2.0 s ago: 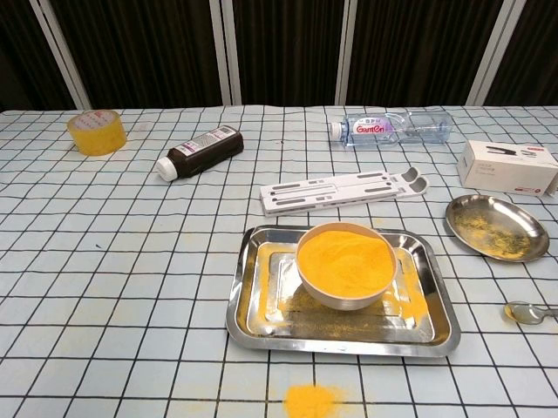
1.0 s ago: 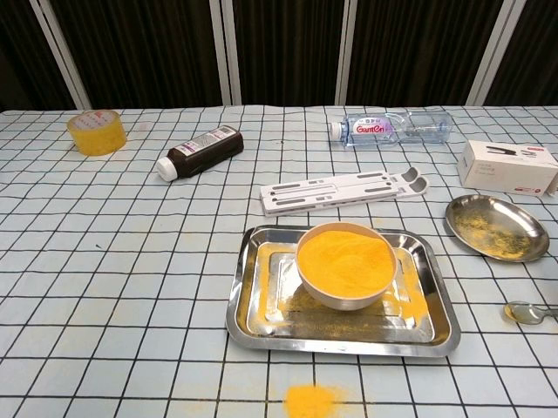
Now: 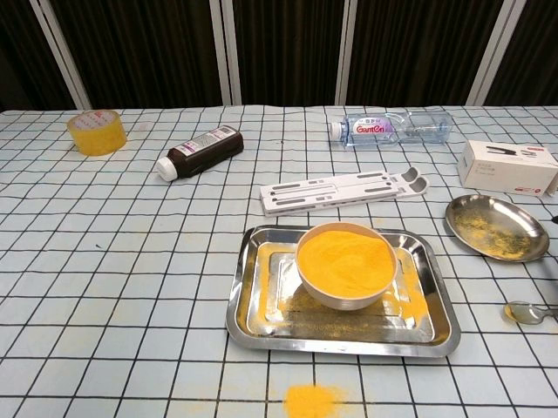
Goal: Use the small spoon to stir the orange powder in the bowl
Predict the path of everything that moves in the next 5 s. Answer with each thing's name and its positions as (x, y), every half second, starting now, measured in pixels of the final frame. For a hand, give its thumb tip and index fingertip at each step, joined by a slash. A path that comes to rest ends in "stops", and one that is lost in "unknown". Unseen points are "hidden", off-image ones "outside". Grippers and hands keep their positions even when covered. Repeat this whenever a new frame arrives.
small clear spoon: (551, 313) (551, 313) (551, 313) (551, 313) (553, 318) (556, 327) (546, 297) (541, 252) (534, 202) (447, 204) (397, 252)
five-fingered robot hand: outside outside outside outside outside outside outside outside outside (478, 210)/(483, 201) (422, 259)/(427, 250)

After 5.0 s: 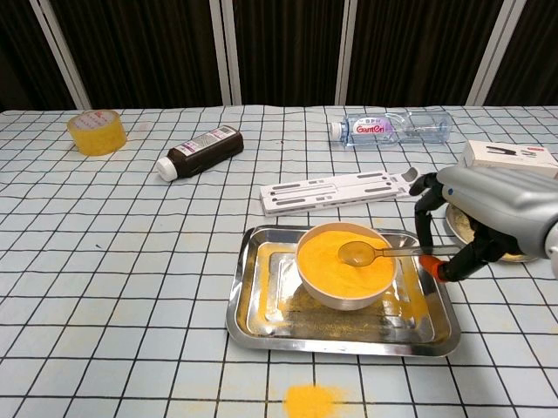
small clear spoon: (397, 252) (387, 255) (384, 257) (385, 259) (386, 259) (385, 258) stops
five-fingered robot hand: (422, 259)/(427, 250) (412, 262)/(415, 253) (419, 247)/(407, 240) (430, 256)/(403, 215) (437, 264)/(414, 233) (436, 261)/(418, 233) (430, 253)/(411, 225) (428, 256)/(409, 230) (419, 256)/(406, 239) (412, 261)/(403, 249) (410, 260)/(402, 248)

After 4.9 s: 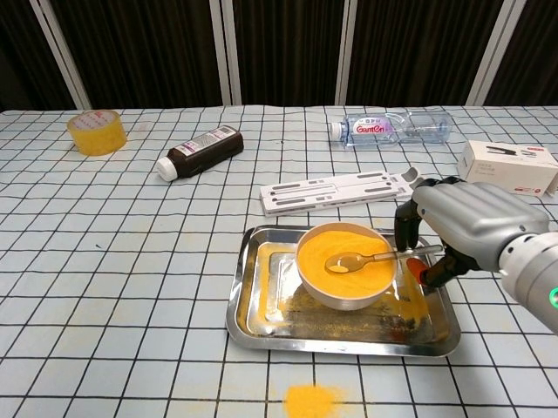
small clear spoon: (381, 256) (381, 256) (381, 256) (382, 258) (383, 257) (386, 255) (393, 235) (407, 223) (405, 223) (395, 231) (390, 225)
five-fingered robot hand: (410, 260)/(401, 249) (413, 257)/(405, 245) (412, 259)/(403, 248) (410, 259)/(404, 250) (411, 256)/(405, 248) (414, 254)/(407, 247) (422, 234)/(416, 226) (433, 216)/(425, 207) (427, 215)/(419, 207) (412, 227)/(403, 217) (408, 219)/(400, 209)

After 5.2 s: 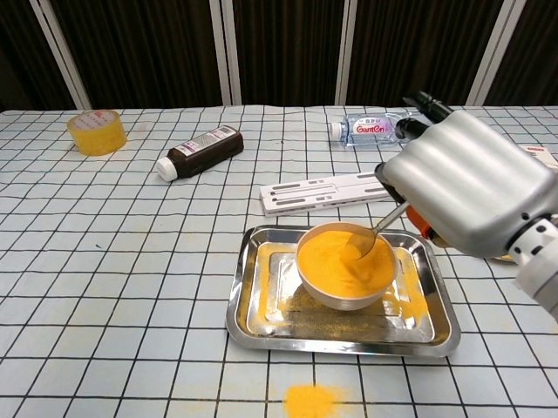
small clear spoon: (389, 219) (403, 216) (398, 221) (388, 234) (383, 225) (379, 223) (374, 237) (387, 233) (386, 228) (372, 234) (369, 238)
five-fingered robot hand: (409, 210)/(401, 200) (421, 208)/(413, 199) (416, 215)/(407, 207) (402, 230)/(394, 221) (398, 219)/(390, 209) (396, 217)/(388, 207) (392, 232)/(384, 223) (407, 229)/(399, 220) (408, 224)/(401, 215) (394, 231)/(386, 221) (389, 236)/(380, 226)

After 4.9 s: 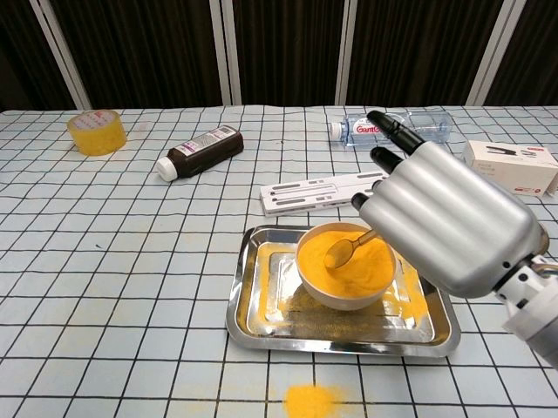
small clear spoon: (369, 236) (368, 247) (390, 231) (402, 229) (404, 235) (393, 259) (394, 232) (401, 252) (396, 242) (398, 223) (398, 215)
five-fingered robot hand: (389, 233)/(381, 224) (387, 246)/(378, 237) (408, 226)/(400, 218) (420, 221)/(412, 213) (423, 228)/(415, 219) (412, 252)/(405, 243) (415, 225)/(407, 216) (422, 244)/(414, 236) (417, 235)/(409, 226) (422, 215)/(414, 206) (422, 206)/(413, 198)

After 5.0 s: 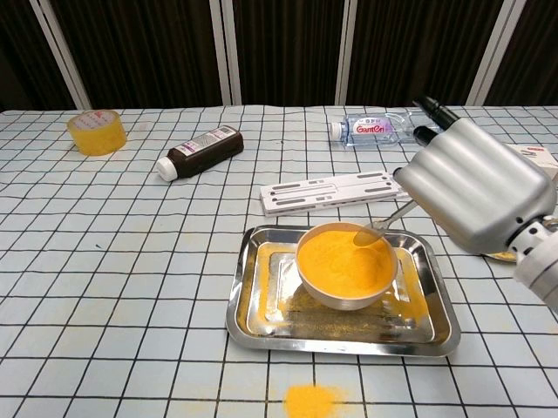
small clear spoon: (398, 215) (398, 242) (391, 220) (394, 231) (382, 236) (385, 247) (392, 244) (394, 234) (397, 223) (451, 183) (534, 218)
five-fingered robot hand: (422, 206)/(413, 198) (422, 234)/(413, 226) (419, 212)/(411, 203) (419, 226)/(411, 217) (410, 230)/(402, 220) (415, 241)/(408, 232) (420, 238)/(413, 229) (421, 229)/(414, 220) (427, 215)/(420, 207) (485, 174)/(479, 169) (556, 217)/(554, 210)

